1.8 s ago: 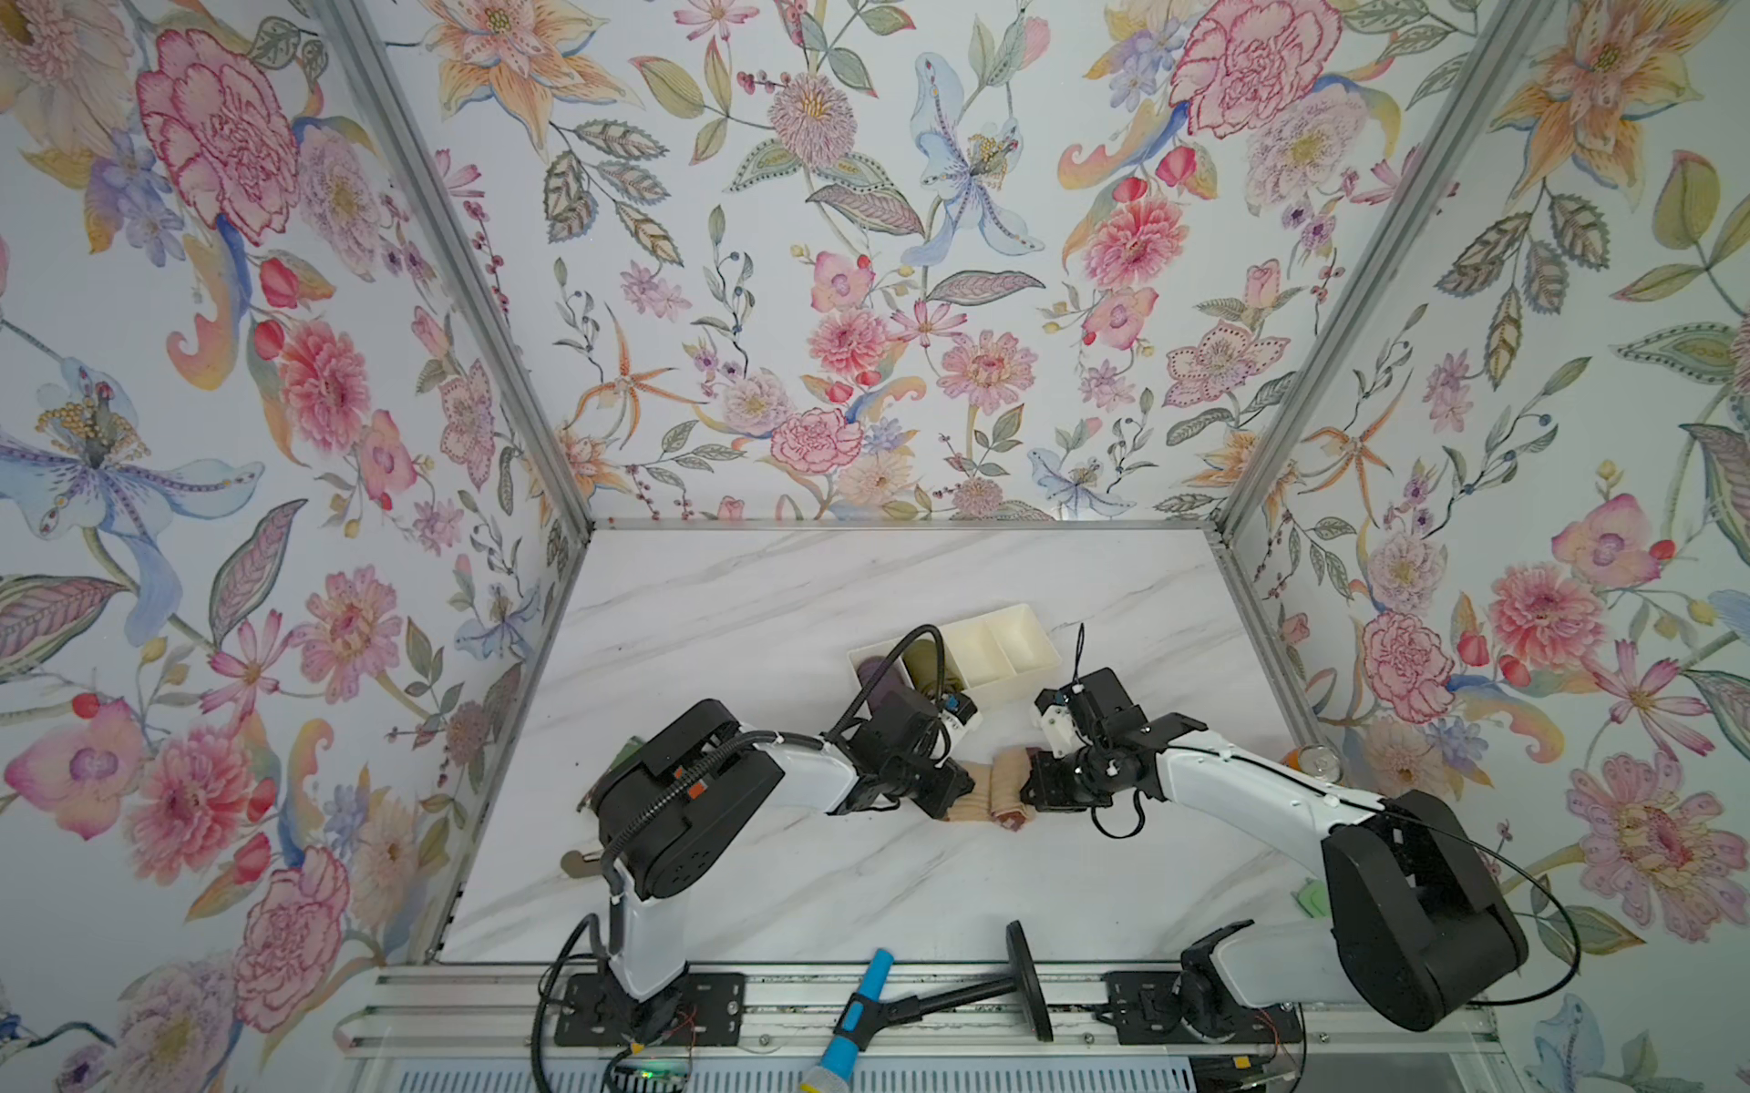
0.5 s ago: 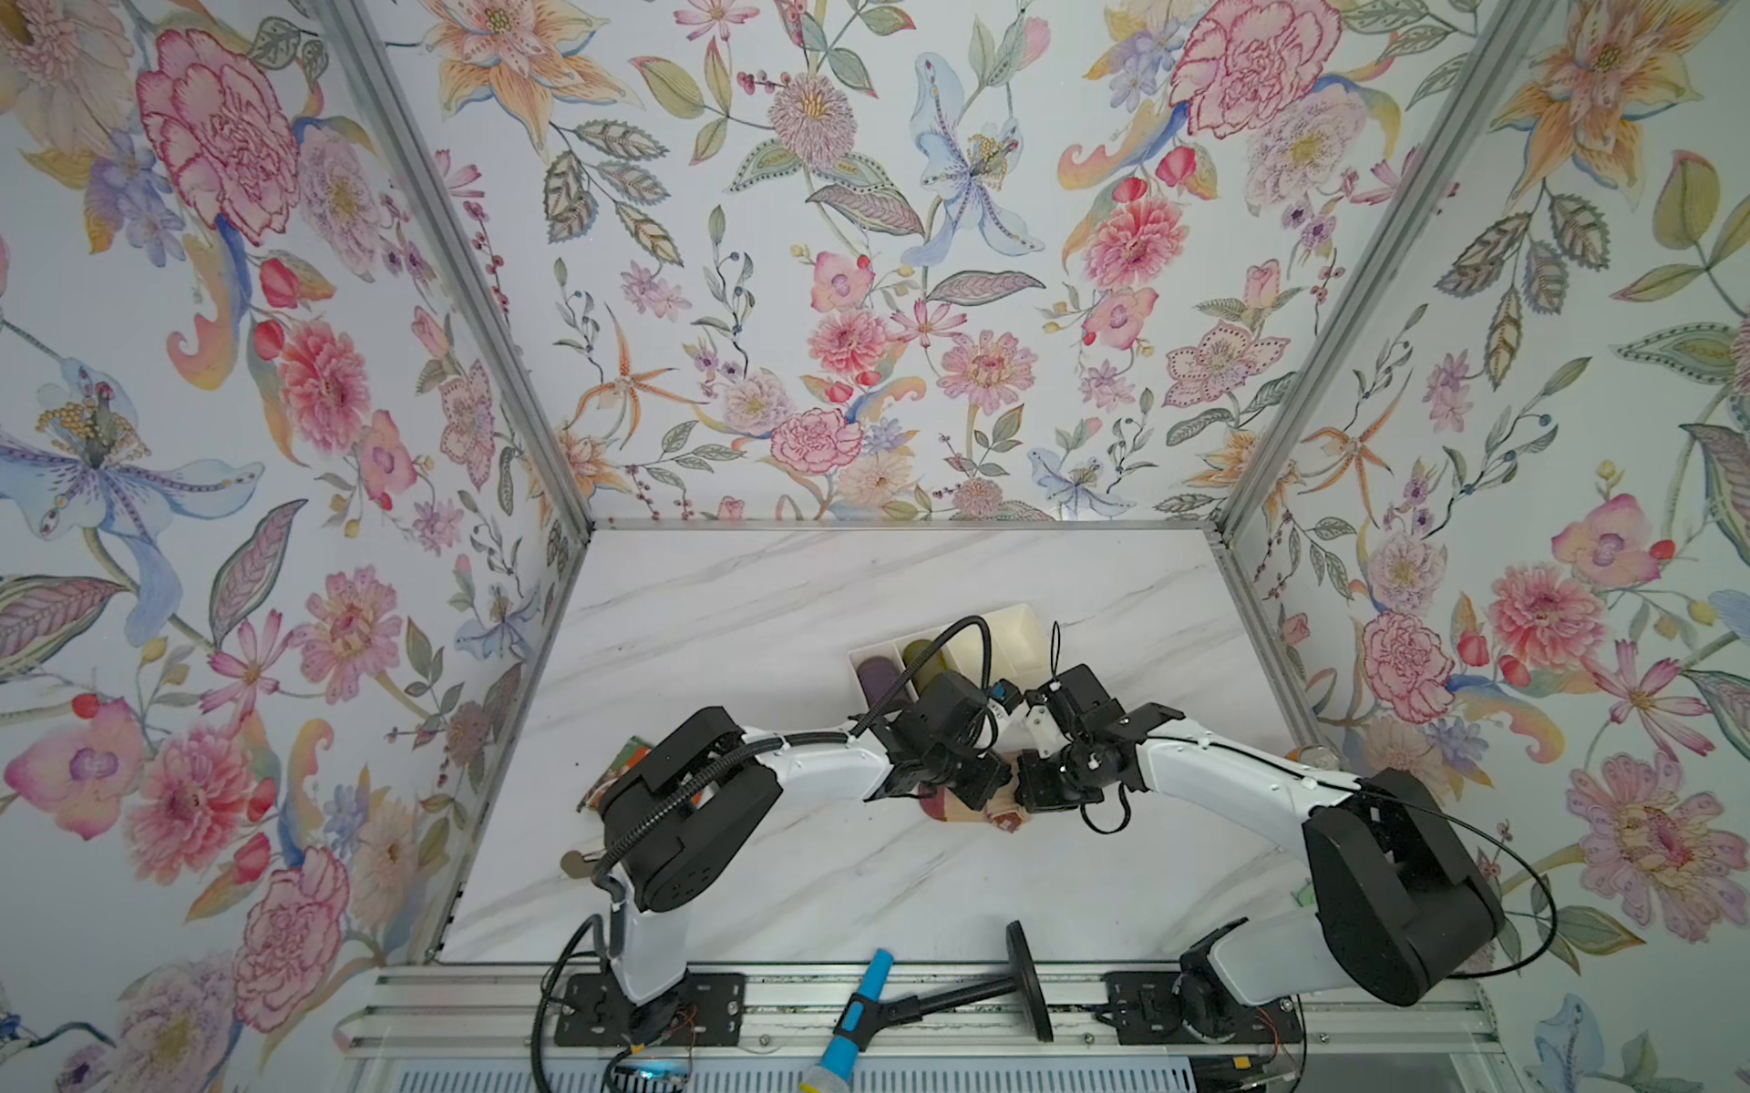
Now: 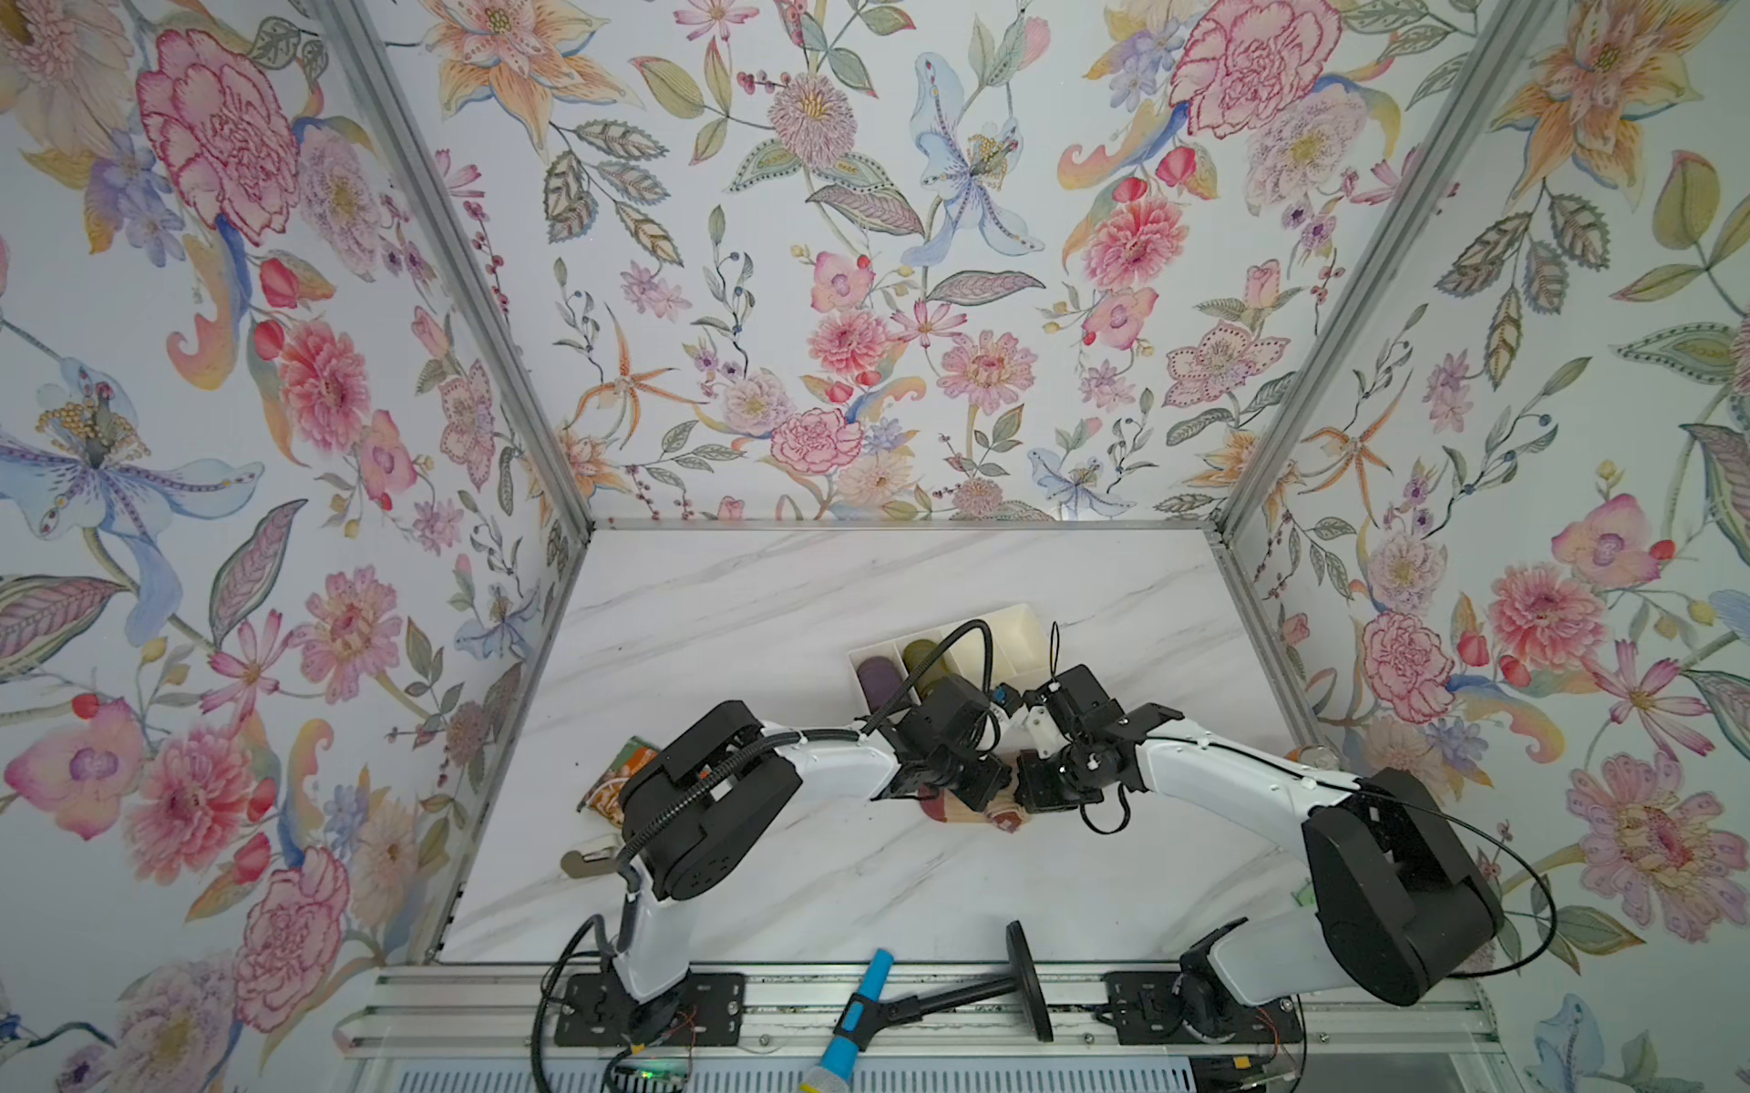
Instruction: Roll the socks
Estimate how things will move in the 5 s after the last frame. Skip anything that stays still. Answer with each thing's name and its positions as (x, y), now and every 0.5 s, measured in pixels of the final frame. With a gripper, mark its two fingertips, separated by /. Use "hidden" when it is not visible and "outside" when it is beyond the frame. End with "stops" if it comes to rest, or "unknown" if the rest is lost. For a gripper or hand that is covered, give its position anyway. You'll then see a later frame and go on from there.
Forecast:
left gripper: (1012, 773)/(993, 806) (1014, 773)/(995, 806) (1014, 775)/(993, 808) (1012, 776)/(990, 811) (1009, 778)/(985, 813) (1003, 779)/(978, 814) (994, 779)/(970, 814) (984, 777)/(961, 814) (976, 776)/(954, 814) stops
right gripper: (1020, 757)/(1012, 801) (1028, 754)/(1020, 795) (1057, 756)/(1046, 792) (1050, 757)/(1041, 795) (1040, 754)/(1032, 792) (1032, 750)/(1024, 788) (1026, 749)/(1016, 785) (1013, 752)/(1000, 781) (1003, 757)/(988, 782) stops

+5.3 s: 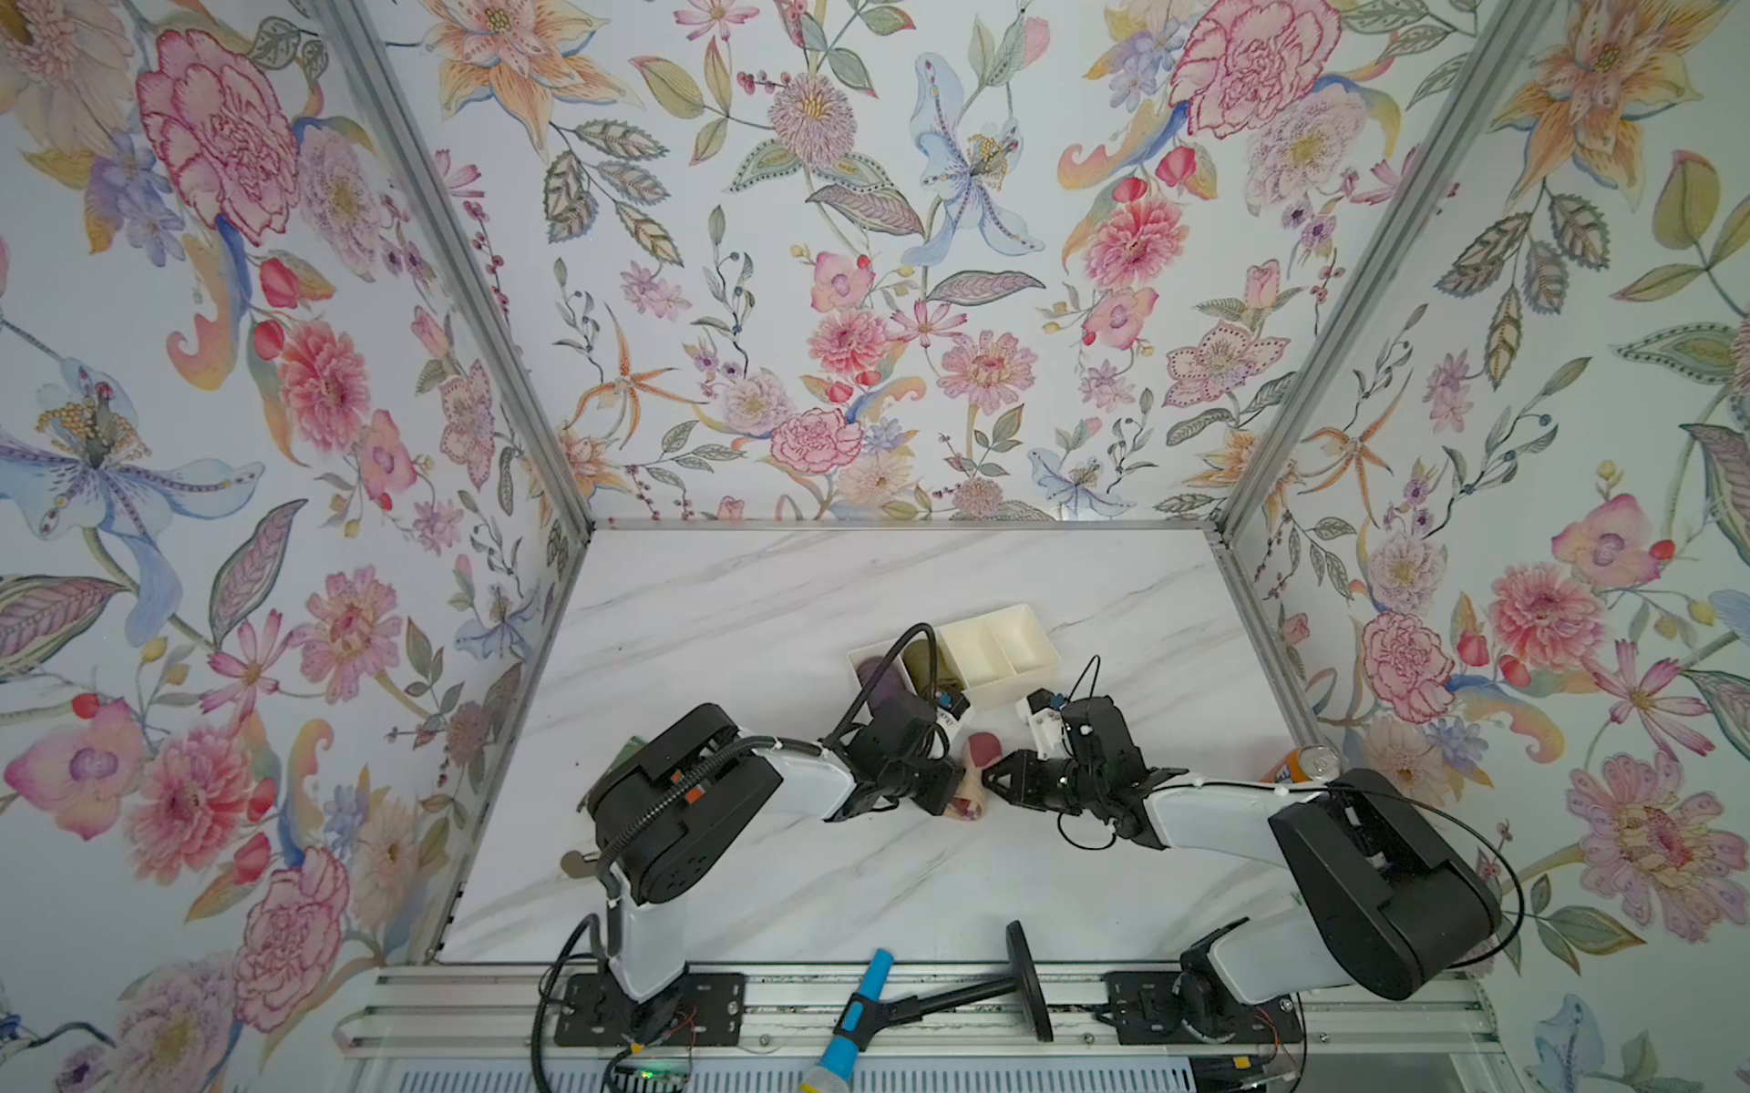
beige and maroon socks: (962, 779) (960, 779) (951, 782) (943, 786) (941, 787) (941, 787) (939, 787) (935, 786) stops
left gripper: (968, 771)/(949, 809) (965, 771)/(946, 809) (951, 768)/(931, 807) (947, 752)/(924, 793) (956, 764)/(933, 802) (964, 778)/(942, 813) (960, 779)/(938, 816) (952, 780)/(926, 820) (944, 781)/(911, 826) (935, 780)/(898, 828) (930, 779)/(892, 828)

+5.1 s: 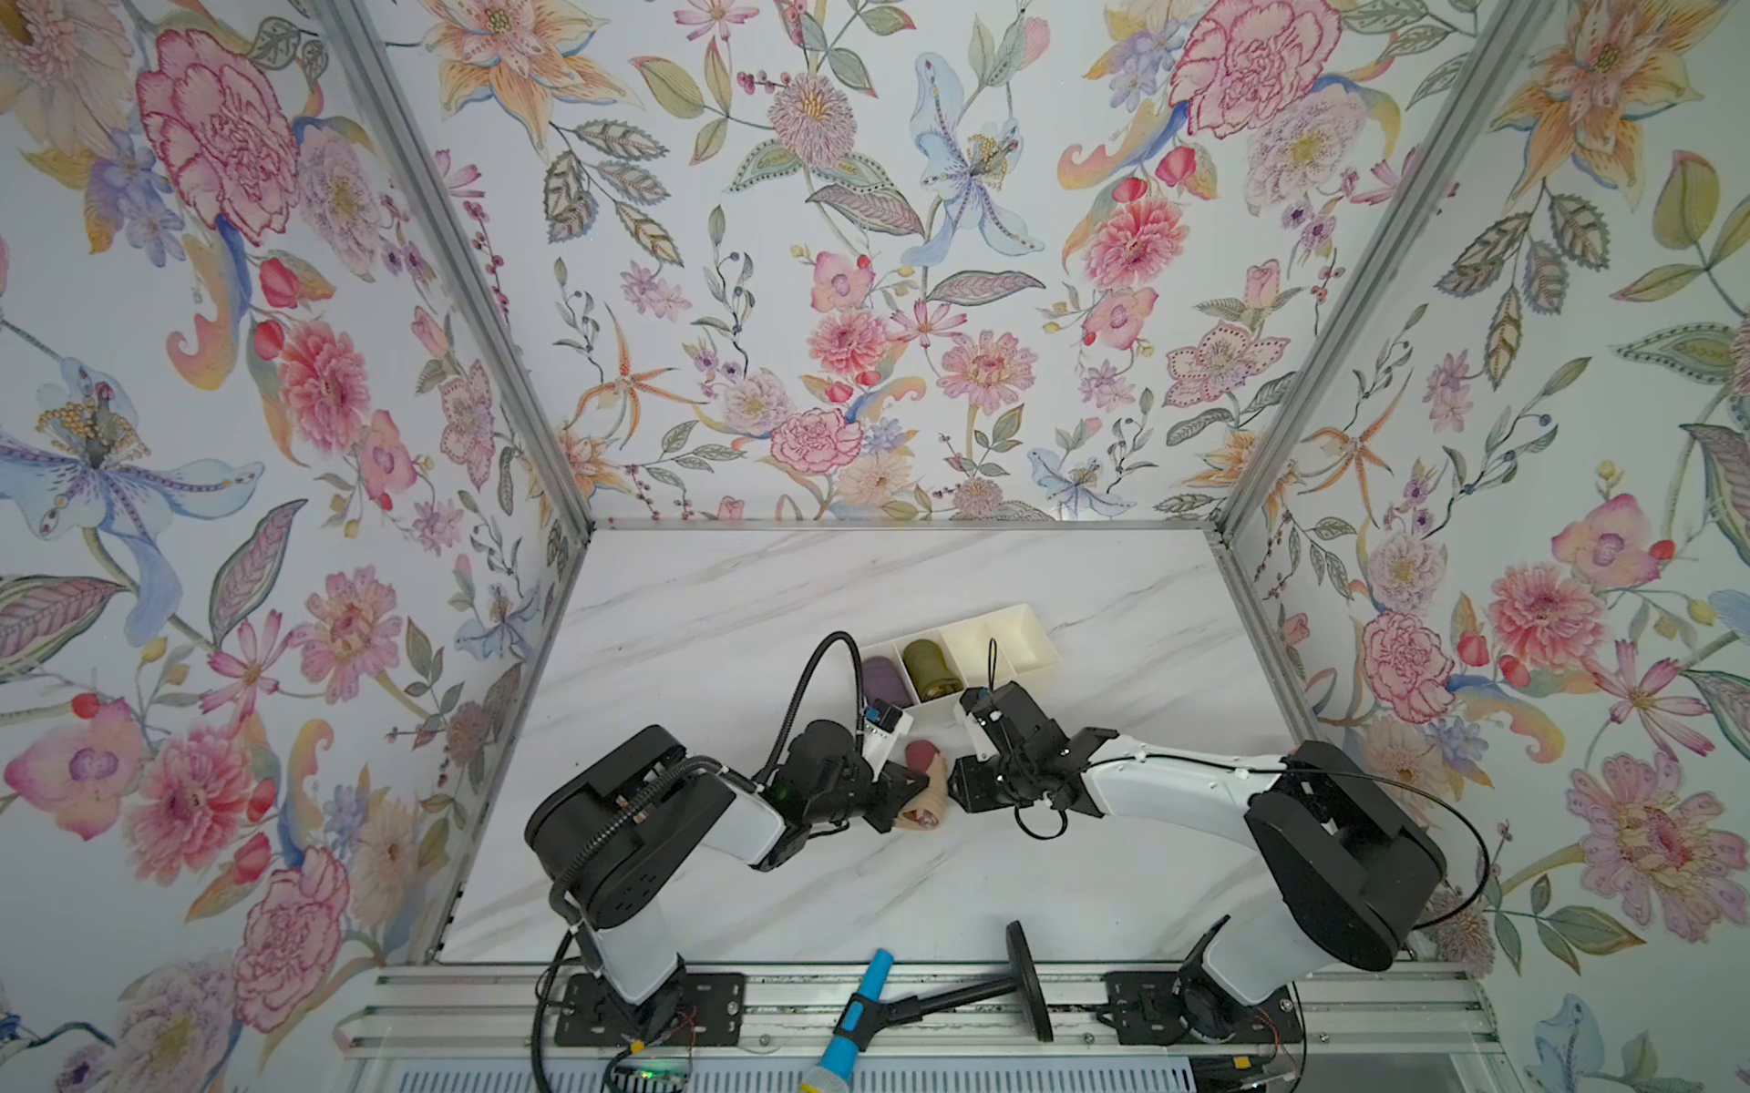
right gripper: (957, 762)/(946, 792) (947, 761)/(936, 789) (935, 760)/(922, 784) (926, 762)/(912, 784) (925, 763)/(912, 785) (927, 765)/(913, 787) (925, 768)/(908, 791) (922, 773)/(905, 792) (935, 771)/(922, 792) (949, 768)/(938, 798) (957, 751)/(946, 779)

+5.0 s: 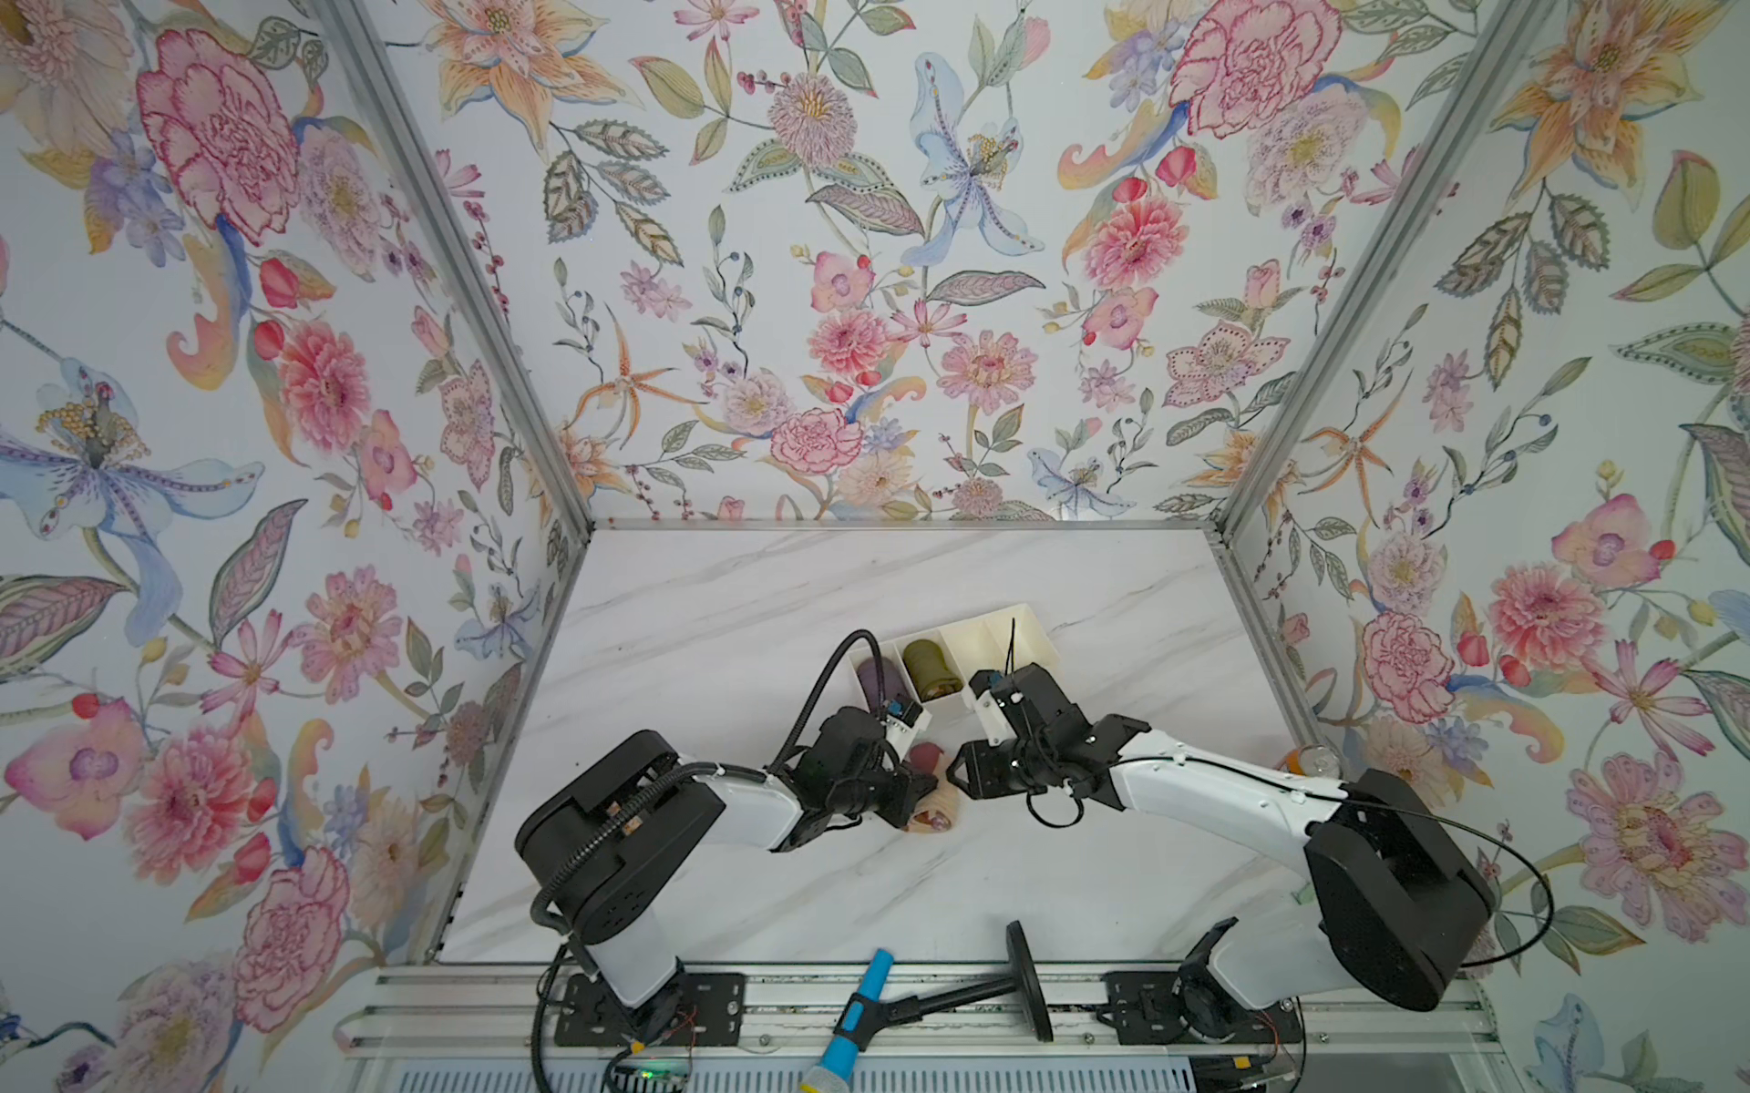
beige and maroon socks: (930, 787) (922, 790) (915, 792) (907, 795) (901, 795) (898, 795) (896, 795) (894, 795) (897, 795) (912, 793) (922, 794)
left gripper: (938, 781)/(908, 825) (930, 784)/(891, 831) (923, 787)/(882, 833) (915, 789)/(874, 836) (910, 788)/(869, 836) (907, 786)/(866, 836) (905, 784)/(864, 836) (905, 784)/(865, 836) (908, 784)/(871, 832) (920, 782)/(887, 825) (924, 785)/(894, 825)
right gripper: (957, 751)/(946, 779) (971, 757)/(962, 787) (950, 761)/(944, 792) (942, 767)/(932, 795) (930, 770)/(915, 793) (925, 769)/(909, 791) (926, 769)/(909, 791) (923, 777)/(903, 799) (928, 776)/(912, 802) (932, 766)/(928, 799) (929, 770)/(933, 806)

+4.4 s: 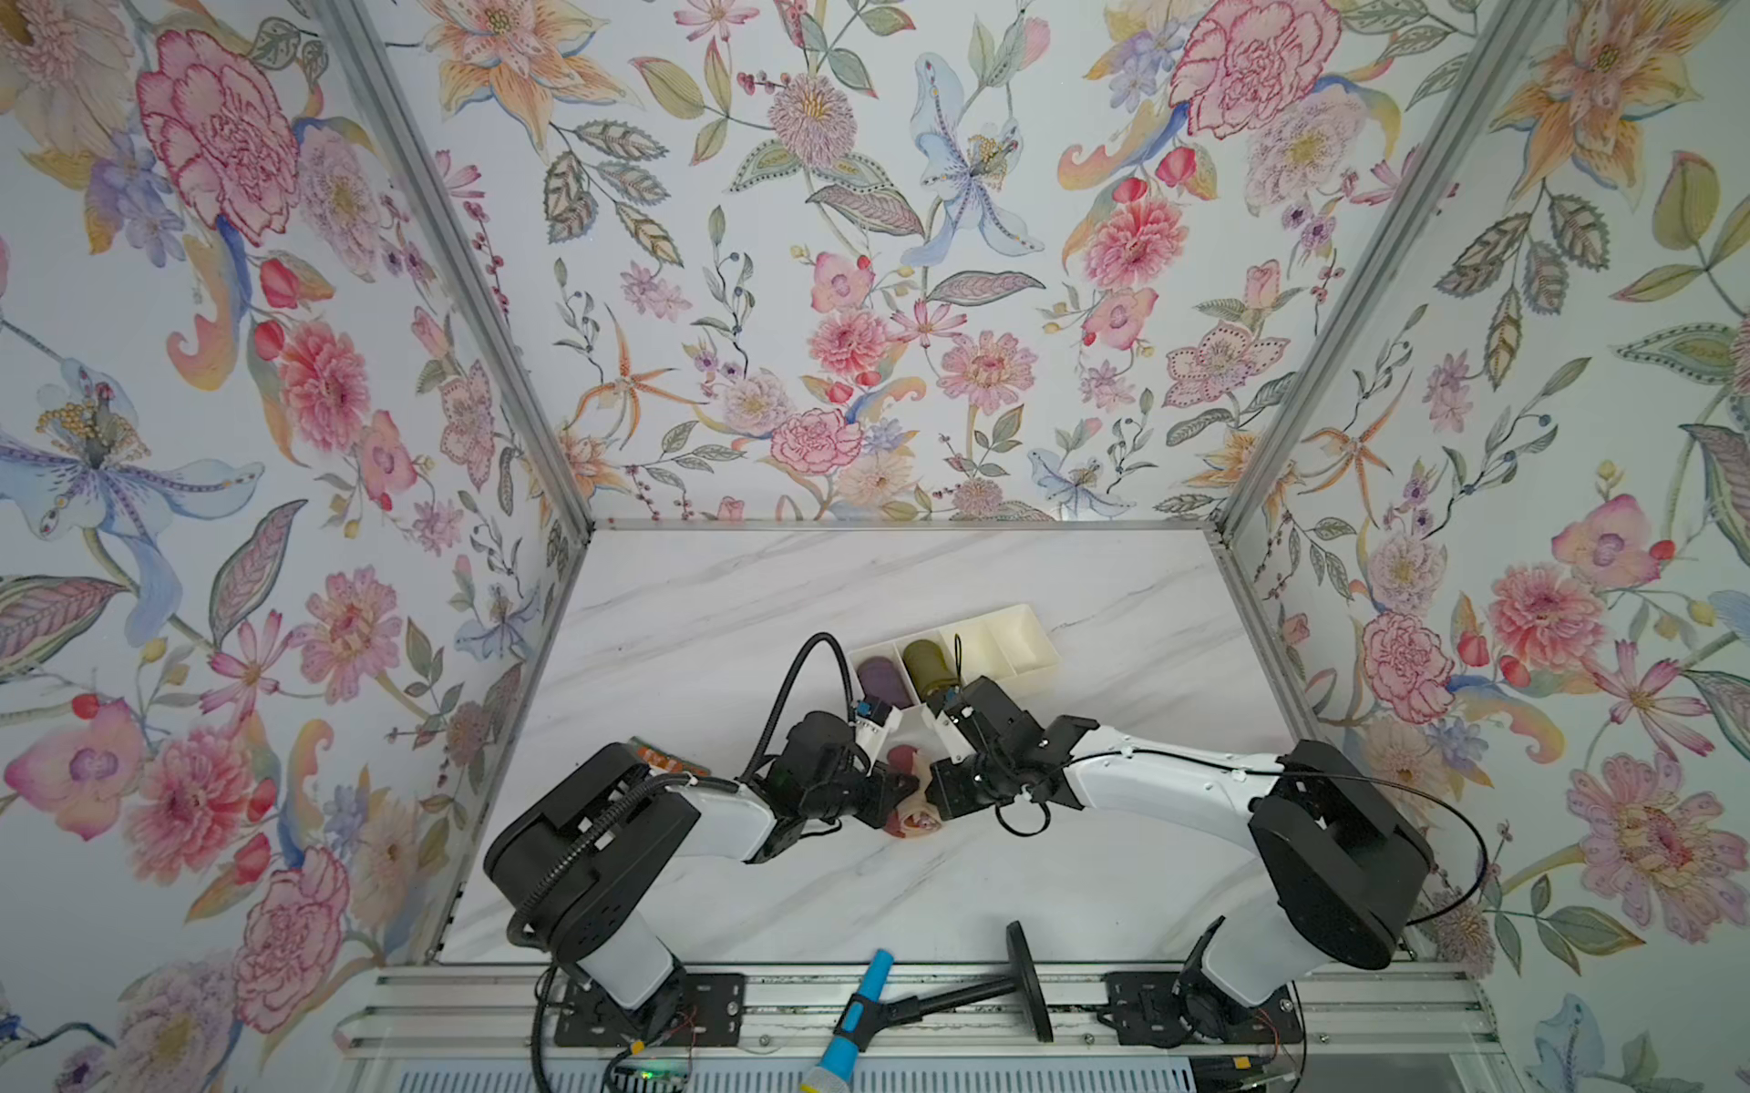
beige and maroon socks: (911, 792) (920, 794) (930, 795) (946, 792) (946, 792) (949, 790) (949, 787) (949, 787) (944, 788) (937, 792) (935, 801)
right gripper: (932, 765)/(927, 798) (930, 769)/(932, 805) (927, 773)/(938, 812) (962, 746)/(957, 779) (974, 746)/(968, 779) (987, 751)/(974, 779) (979, 751)/(965, 771) (971, 753)/(957, 771) (957, 753)/(942, 772) (947, 760)/(938, 784) (949, 776)/(954, 812)

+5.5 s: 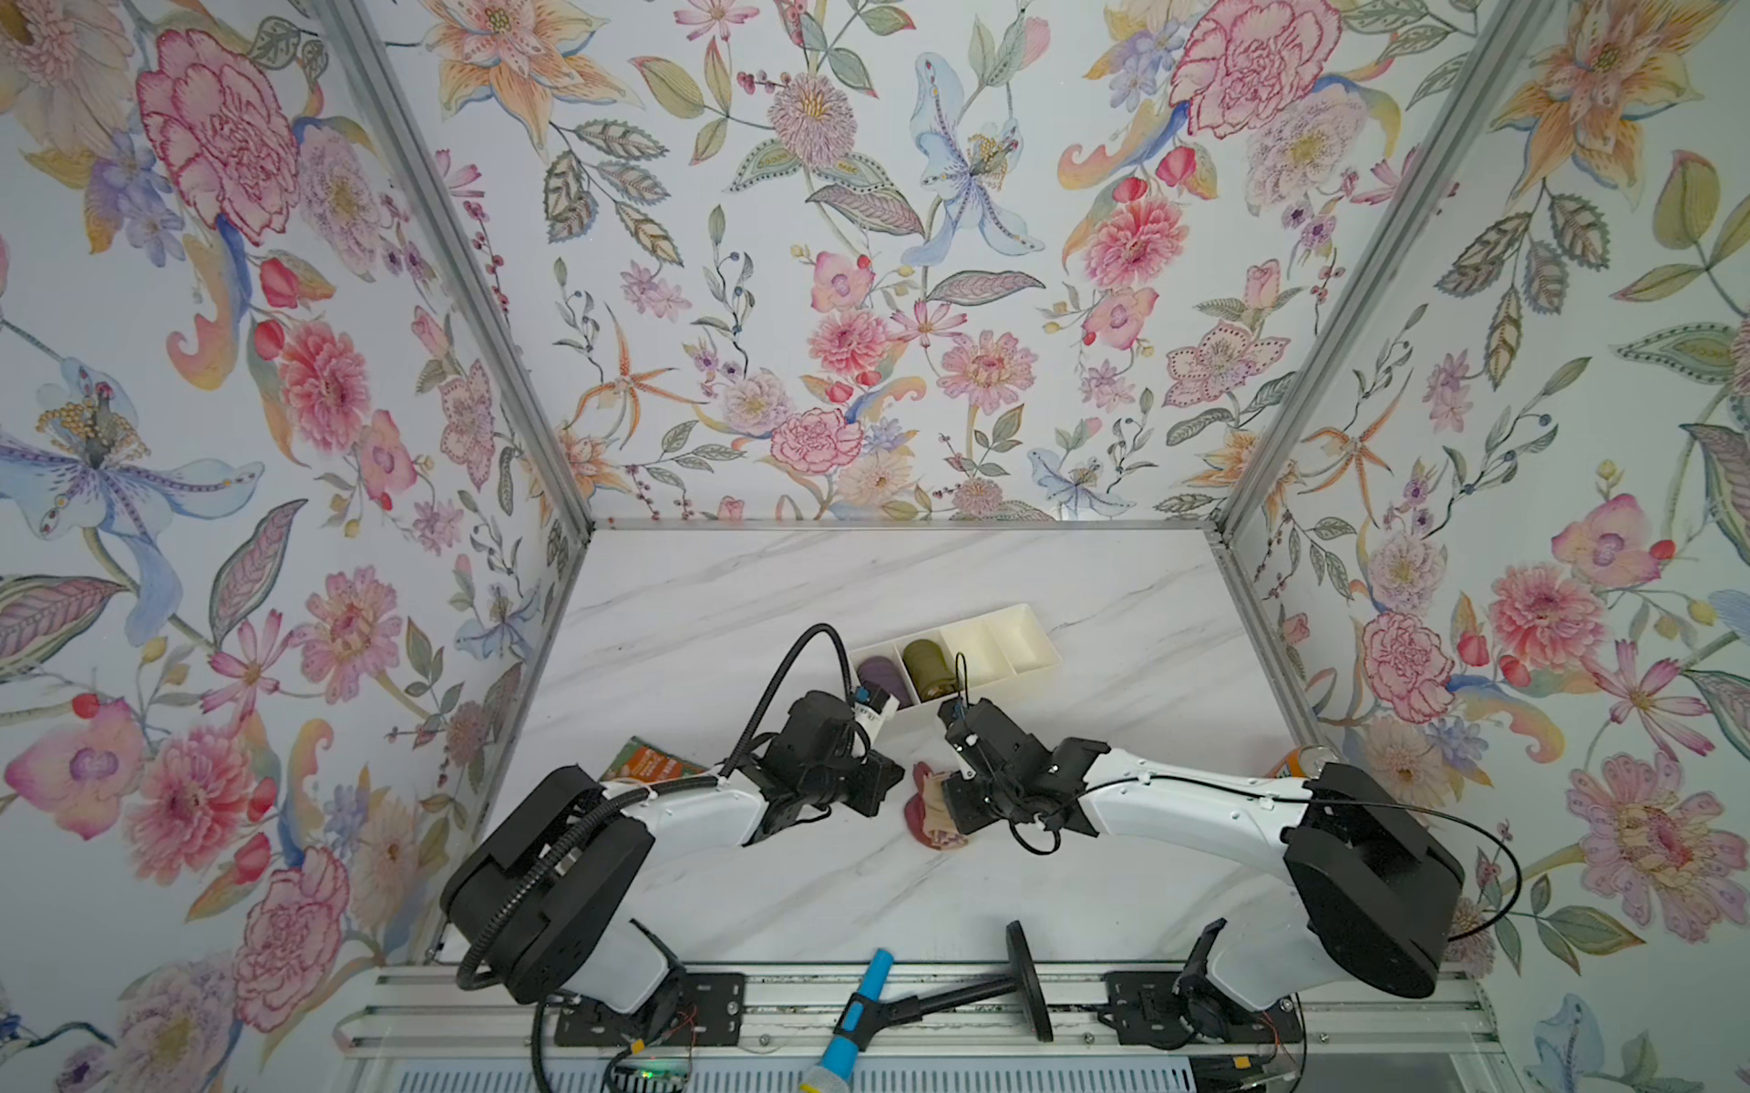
left gripper: (905, 771)/(875, 812) (935, 776)/(897, 820) (939, 790)/(907, 830) (942, 794)/(912, 832) (947, 792)/(917, 831) (949, 792)/(919, 832) (947, 792)/(915, 835) (943, 794)/(910, 838) (937, 797)/(906, 841) (931, 801)/(902, 845) (924, 803)/(898, 847)
right gripper: (941, 781)/(954, 822) (938, 784)/(951, 828) (940, 784)/(951, 828) (942, 783)/(953, 826) (965, 768)/(962, 799) (984, 771)/(970, 790) (981, 779)/(964, 795) (970, 782)/(953, 798) (958, 783)/(942, 801) (946, 780)/(931, 803) (936, 778)/(923, 803)

